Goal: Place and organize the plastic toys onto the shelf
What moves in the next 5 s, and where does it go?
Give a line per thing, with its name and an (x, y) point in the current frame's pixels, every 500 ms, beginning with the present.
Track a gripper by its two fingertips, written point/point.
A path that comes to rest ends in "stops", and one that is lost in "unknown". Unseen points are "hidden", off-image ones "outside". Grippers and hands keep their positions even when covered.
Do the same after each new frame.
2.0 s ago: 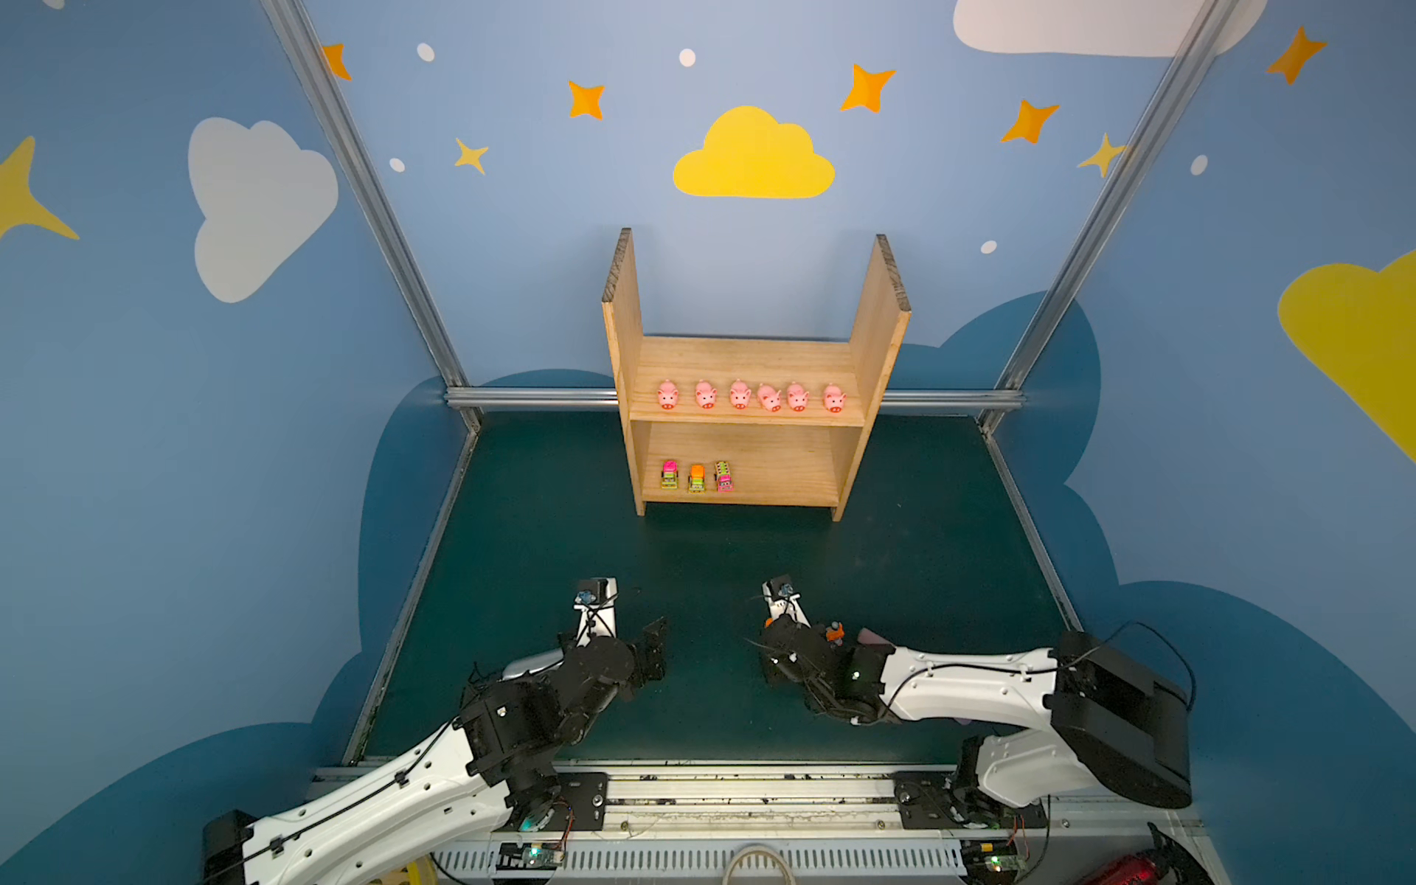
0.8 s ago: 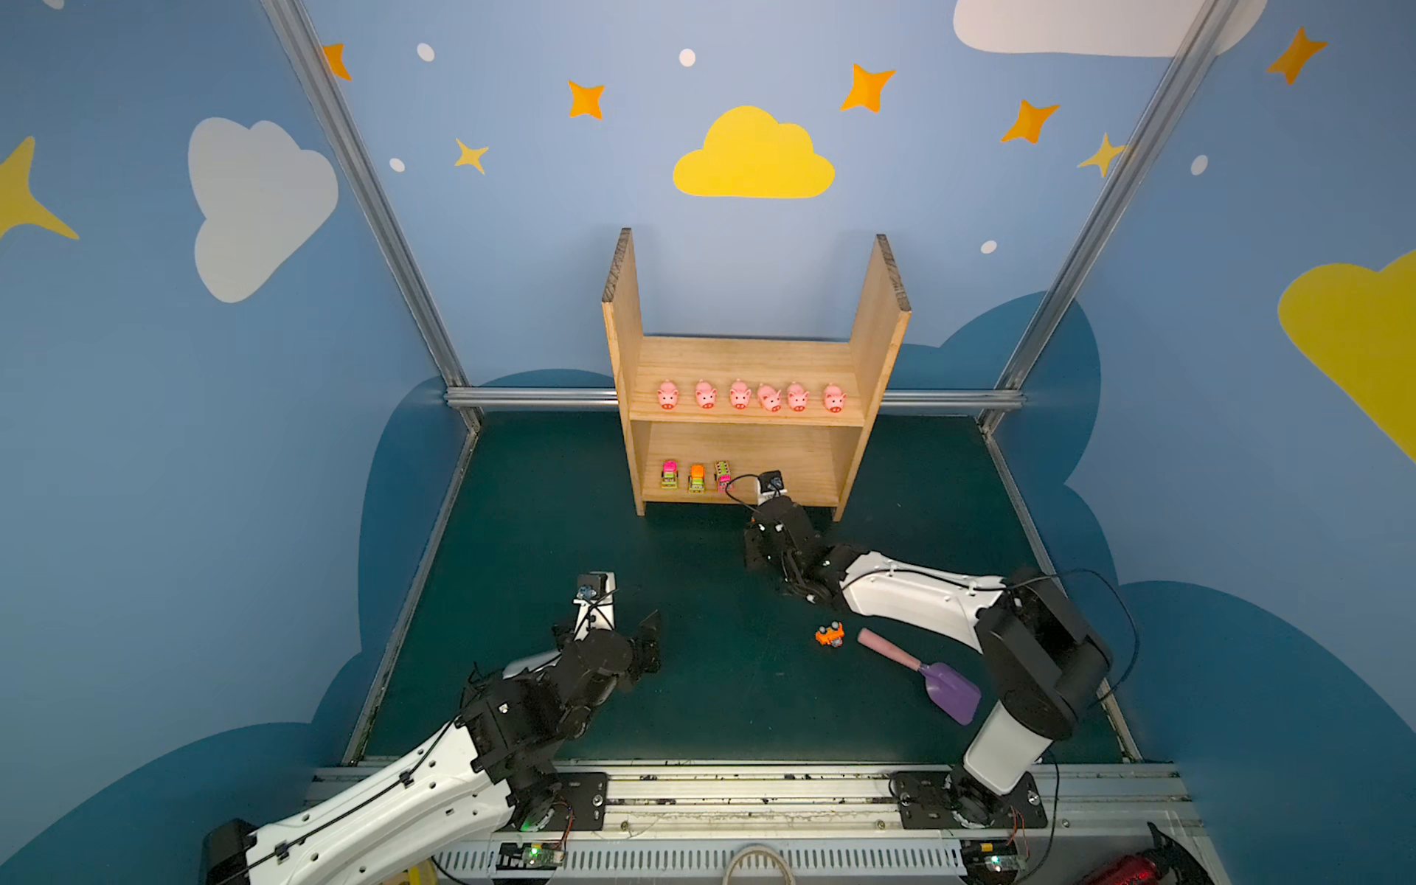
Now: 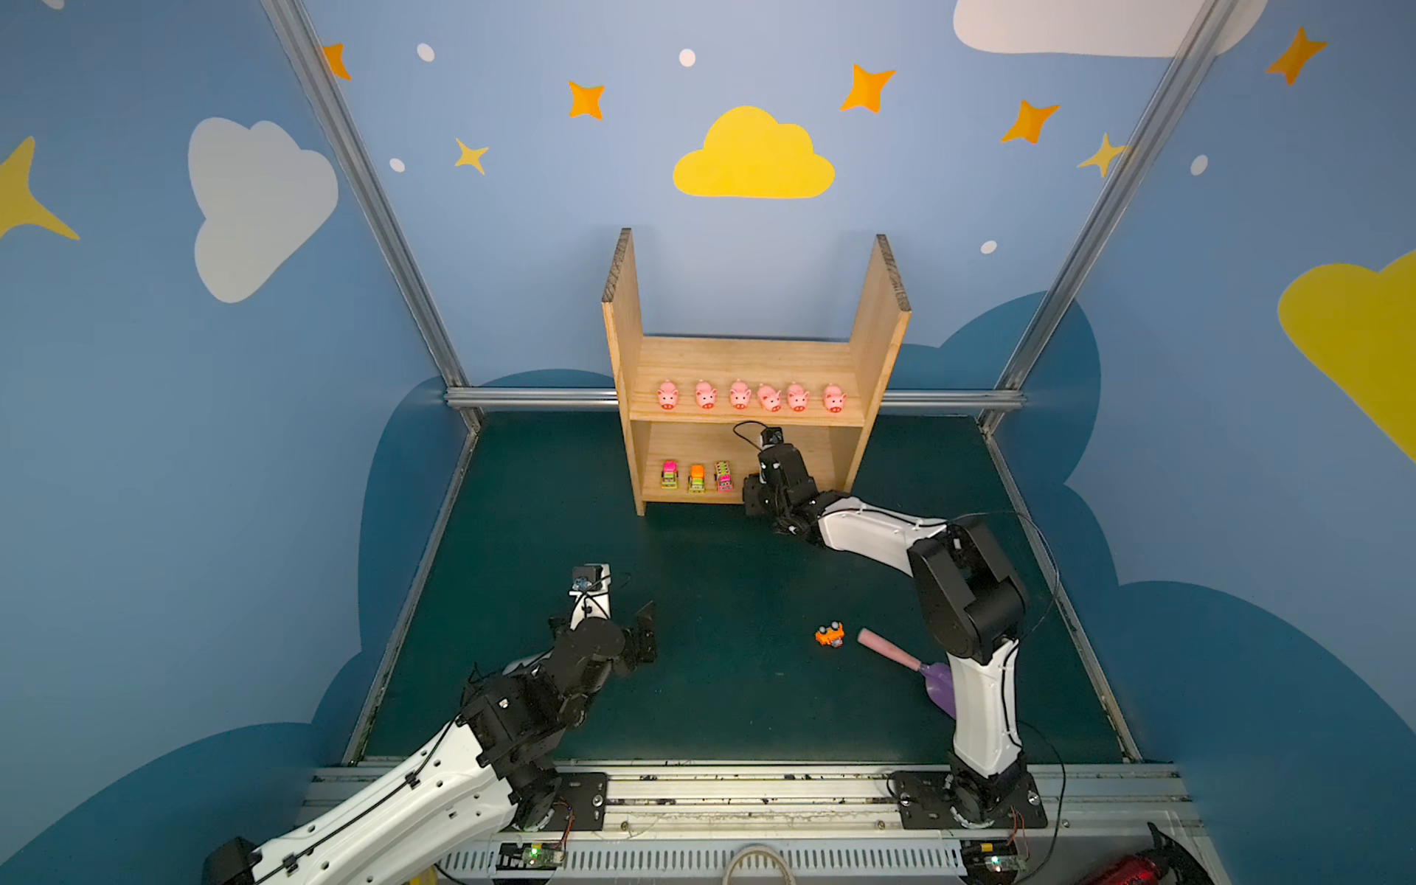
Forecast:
right gripper: (743, 480)/(763, 476) (740, 475)/(760, 473) (739, 473)/(759, 471) (738, 472)/(762, 470) (738, 473)/(767, 470) (754, 494)/(783, 491) (770, 516)/(799, 511) (798, 566)/(824, 559) (818, 605)/(841, 596) (819, 623)/(842, 617) (792, 611)/(816, 616)

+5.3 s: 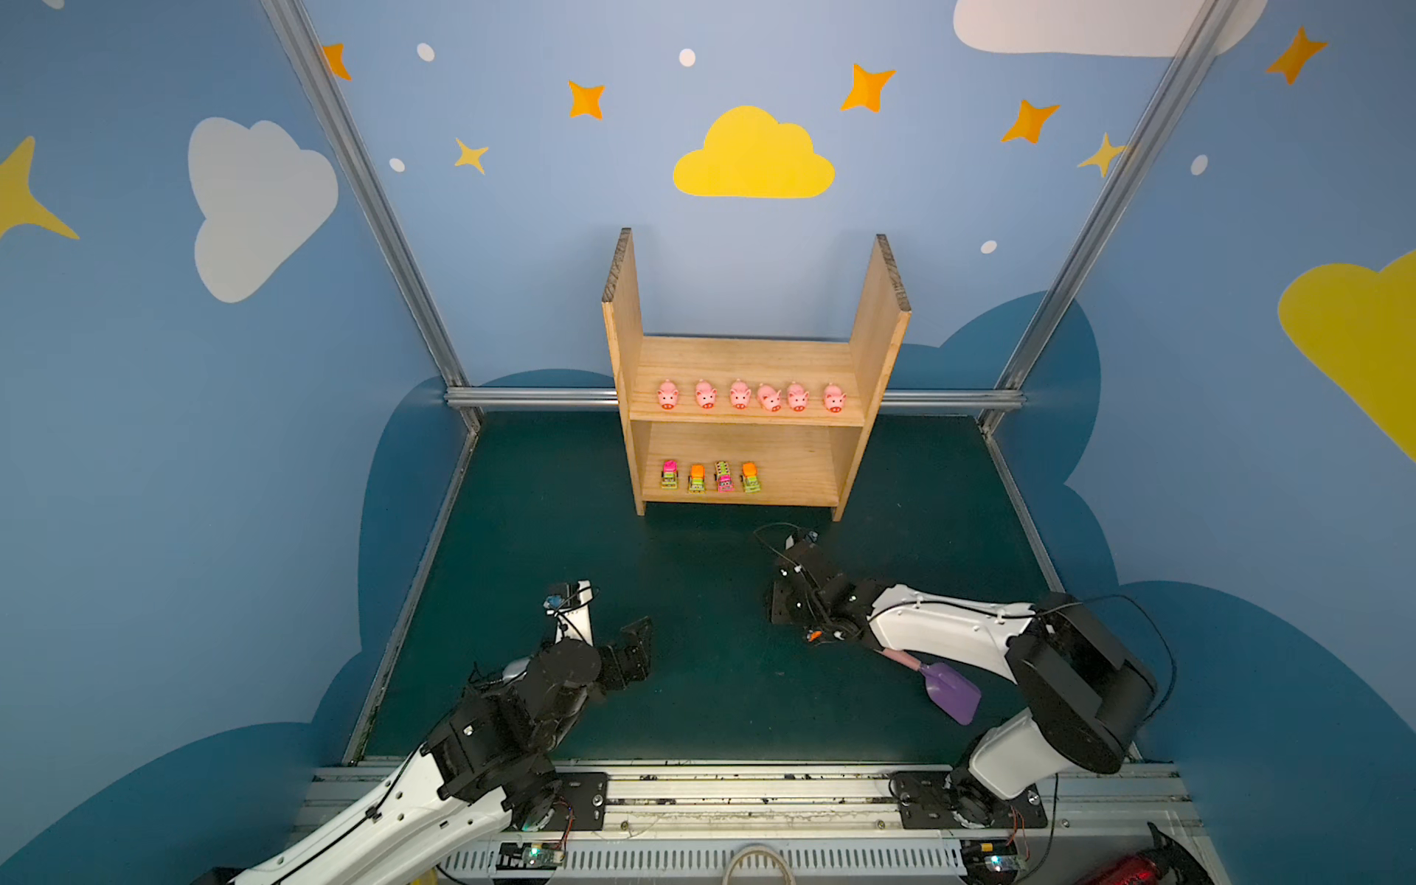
right gripper: (777, 604)/(801, 615) (790, 611)/(813, 616) (803, 625)/(825, 620) (800, 630)/(822, 625) (784, 636)/(808, 634) (765, 636)/(793, 640) (761, 633)/(790, 639) (767, 628)/(794, 633) (768, 627)/(797, 632) (772, 623)/(798, 625) (781, 643)/(808, 640)

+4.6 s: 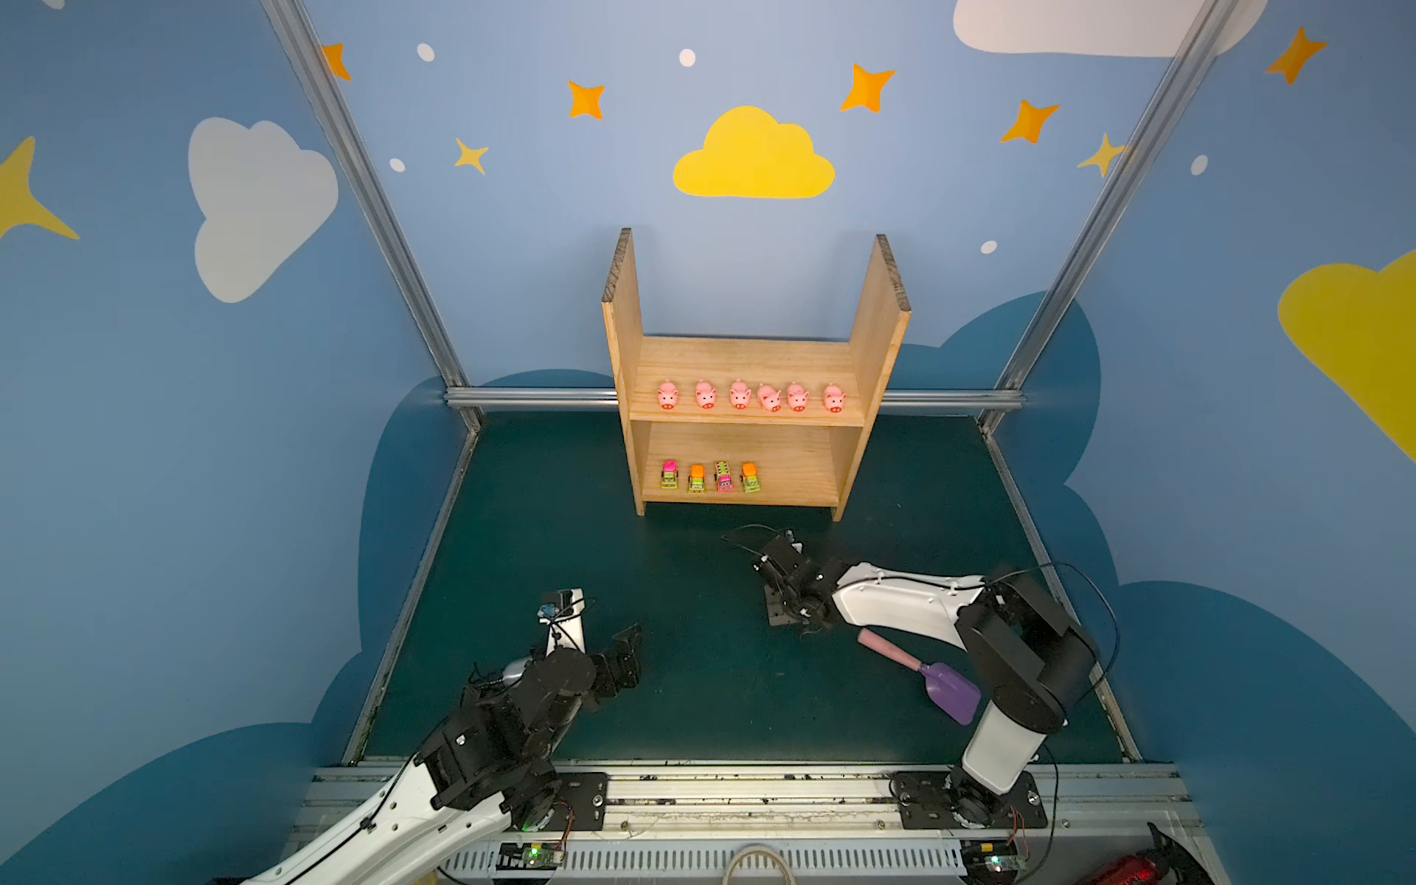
left gripper: (637, 624)/(639, 646) (635, 624)/(637, 648) (633, 626)/(635, 648) (635, 625)/(637, 647) (637, 624)/(639, 646) (675, 624)/(679, 644) (713, 624)/(719, 642) (732, 620)/(737, 639) (728, 619)/(732, 639) (710, 622)/(715, 641) (697, 625)/(701, 643)
right gripper: (772, 622)/(799, 624) (783, 648)/(810, 644) (779, 670)/(803, 657) (780, 670)/(806, 656) (781, 670)/(810, 655) (792, 660)/(811, 660) (803, 650)/(812, 664) (805, 645)/(808, 665) (794, 636)/(800, 654) (781, 629)/(794, 643) (775, 630)/(791, 637)

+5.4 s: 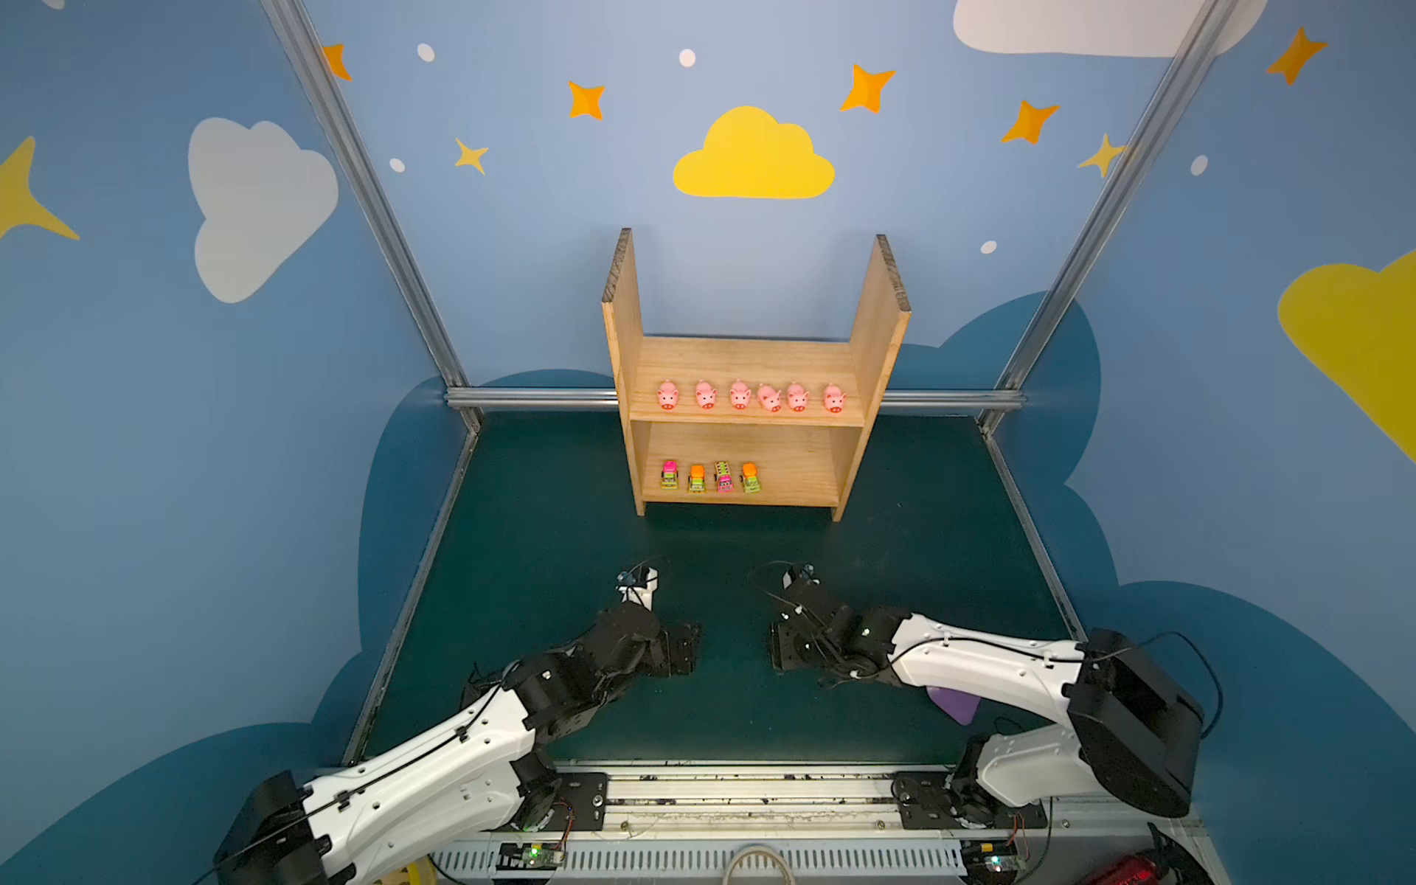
left gripper: (690, 626)/(695, 644) (668, 628)/(670, 648) (653, 633)/(655, 653) (647, 636)/(649, 656) (646, 639)/(648, 659) (650, 637)/(653, 657) (656, 633)/(659, 653) (662, 622)/(666, 642) (661, 612)/(665, 632) (657, 605)/(662, 625) (655, 602)/(659, 622)
right gripper: (772, 633)/(790, 633) (772, 637)/(790, 635) (768, 644)/(785, 642) (759, 653)/(776, 651) (753, 651)/(771, 649) (770, 617)/(788, 614) (785, 571)/(803, 566) (775, 512)/(793, 508) (768, 489)/(787, 485) (766, 481)/(786, 478) (764, 474)/(789, 473)

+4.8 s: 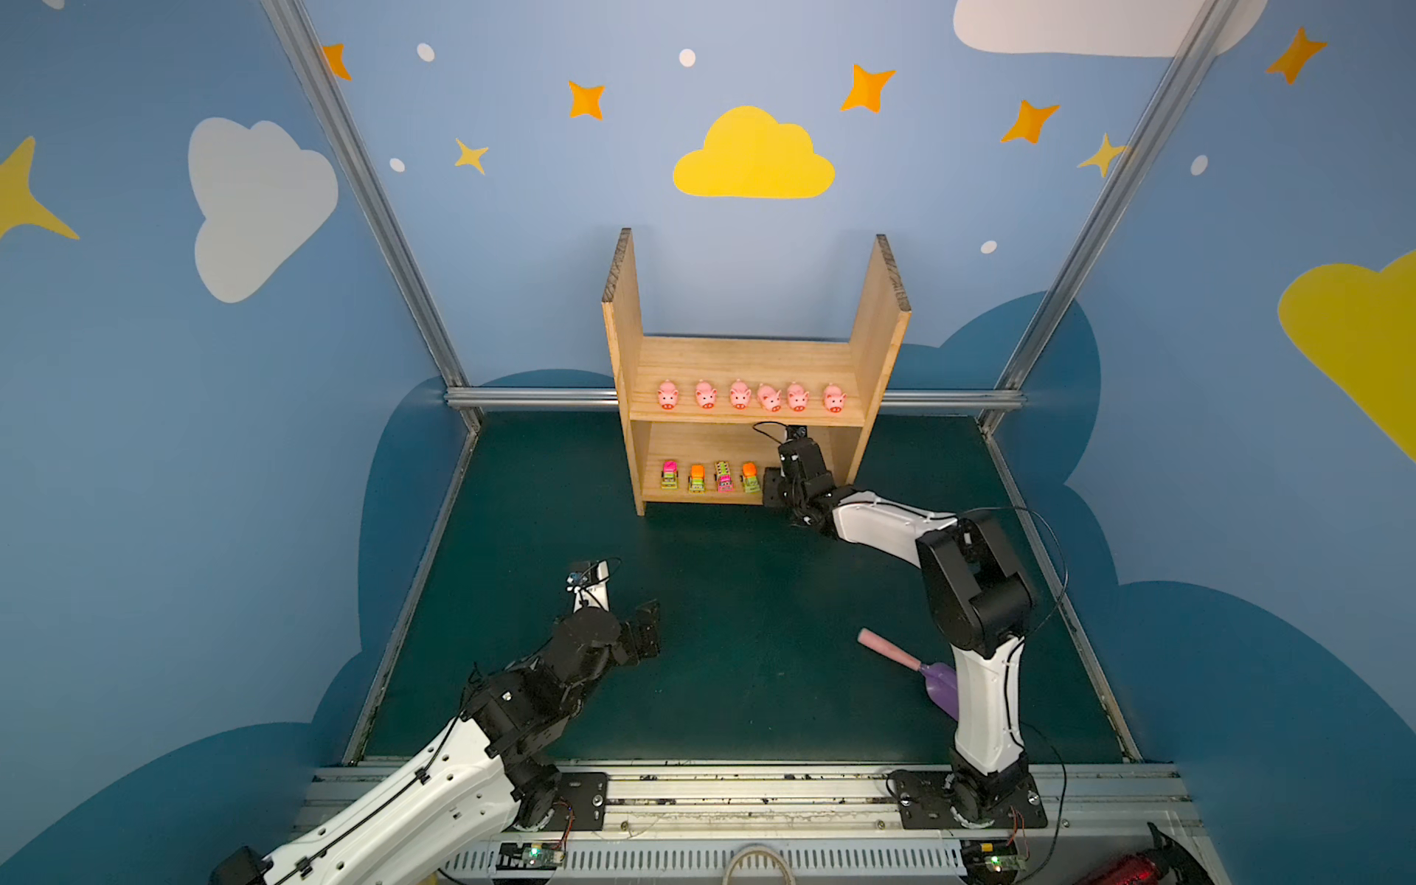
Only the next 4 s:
left gripper: (655, 602)/(659, 622) (650, 601)/(655, 621) (640, 599)/(646, 619) (631, 597)/(637, 617) (623, 588)/(631, 606) (597, 571)/(607, 587) (575, 558)/(586, 573) (577, 546)/(588, 562) (575, 535)/(586, 551)
right gripper: (765, 476)/(785, 473) (770, 490)/(797, 489) (783, 520)/(810, 518) (796, 551)/(823, 546) (841, 570)/(866, 567) (872, 575)/(895, 571) (903, 560)/(923, 555) (900, 555)/(920, 551) (894, 546)/(916, 544)

